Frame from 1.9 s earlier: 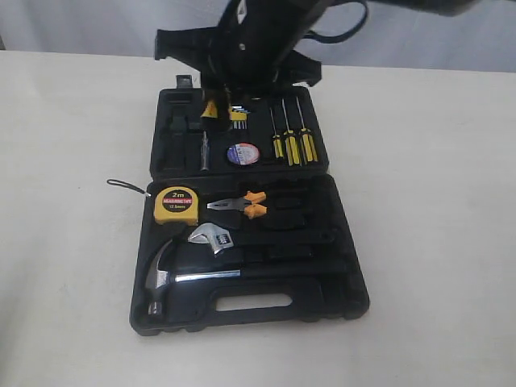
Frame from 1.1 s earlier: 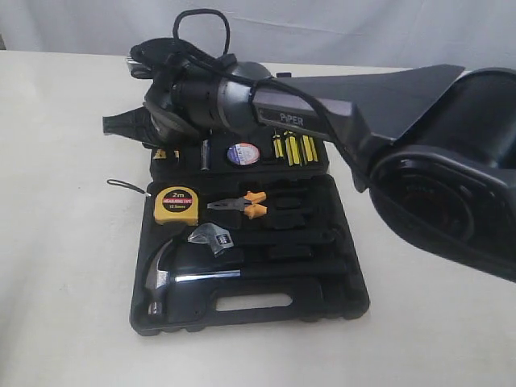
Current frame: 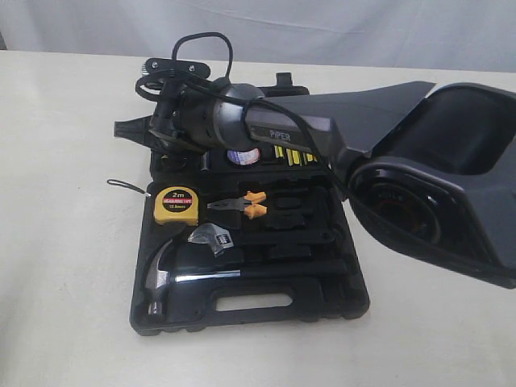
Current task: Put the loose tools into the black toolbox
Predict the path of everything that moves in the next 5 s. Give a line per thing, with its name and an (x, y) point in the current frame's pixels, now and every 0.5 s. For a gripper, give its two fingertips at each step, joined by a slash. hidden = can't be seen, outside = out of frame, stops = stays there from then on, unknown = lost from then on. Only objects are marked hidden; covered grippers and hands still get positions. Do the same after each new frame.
yellow utility knife: hidden hidden (174, 141) (174, 141) (174, 141) (174, 141) (174, 141) (174, 141) (177, 130) (216, 145) hidden
black toolbox: (246, 214) (246, 214) (246, 214) (246, 214) (246, 214) (246, 214) (246, 214) (246, 214) (243, 198) (272, 197) (294, 202)
robot's right gripper: (166, 141)/(187, 143) (159, 142)/(190, 145) (143, 125)/(189, 131) (163, 125)/(164, 125) (170, 130)/(170, 130) (174, 119)/(174, 119) (165, 105)/(166, 105) (124, 68)/(125, 67) (185, 93)/(185, 92) (258, 263)/(262, 248) (233, 184)/(238, 169)

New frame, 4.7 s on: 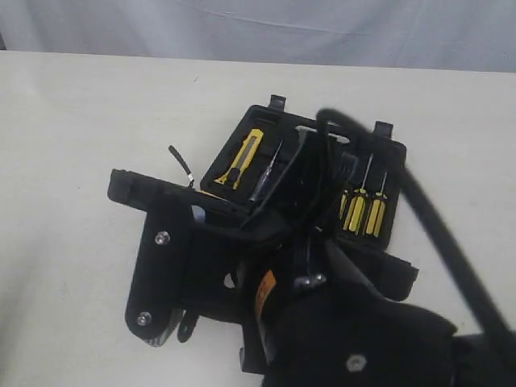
black toolbox: (292, 202) (296, 202) (300, 203) (302, 201) (298, 189) (296, 175) (271, 193) (268, 196) stops
robot's right gripper: (262, 220)/(266, 207) (240, 152)/(246, 138) (332, 106)/(338, 94) (330, 142)/(332, 130) (331, 130)/(339, 90) (328, 122)/(340, 83) (305, 140)/(318, 103) (299, 129)/(325, 104) (338, 85)/(357, 65) outside (448, 191)/(448, 191)

